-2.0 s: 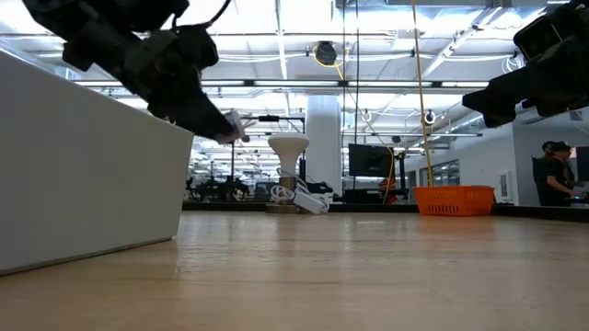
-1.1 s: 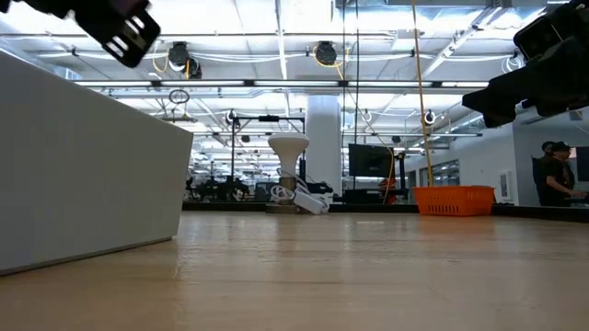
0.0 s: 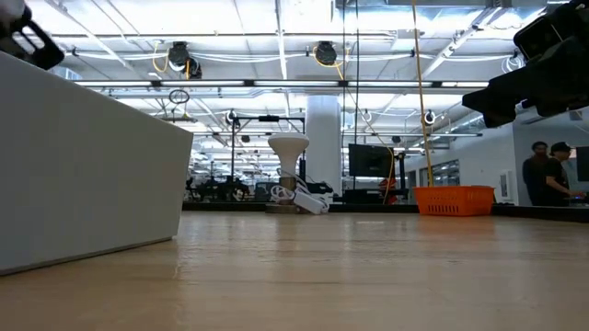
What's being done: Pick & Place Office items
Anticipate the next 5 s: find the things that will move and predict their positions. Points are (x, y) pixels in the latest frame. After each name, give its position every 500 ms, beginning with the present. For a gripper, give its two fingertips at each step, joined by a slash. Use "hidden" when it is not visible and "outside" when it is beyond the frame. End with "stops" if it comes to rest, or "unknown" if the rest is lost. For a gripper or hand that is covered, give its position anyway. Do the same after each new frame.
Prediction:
robot's left gripper: outside outside outside outside (96, 26)/outside outside outside outside outside (158, 32)/(147, 15) (141, 28)/(129, 10)

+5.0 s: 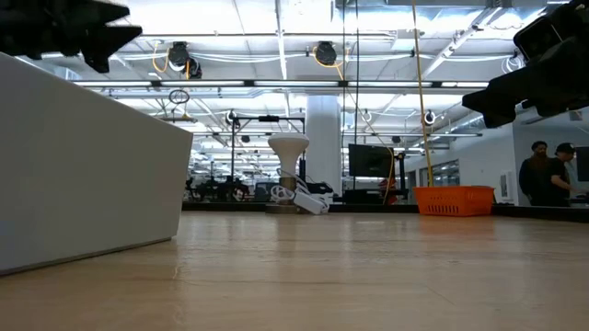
robot's left gripper: (141, 28)/(129, 10) (145, 41)/(131, 24) (146, 48)/(132, 31) (146, 47)/(132, 29) (146, 51)/(131, 34) (147, 69)/(133, 54) (146, 82)/(132, 69) stops

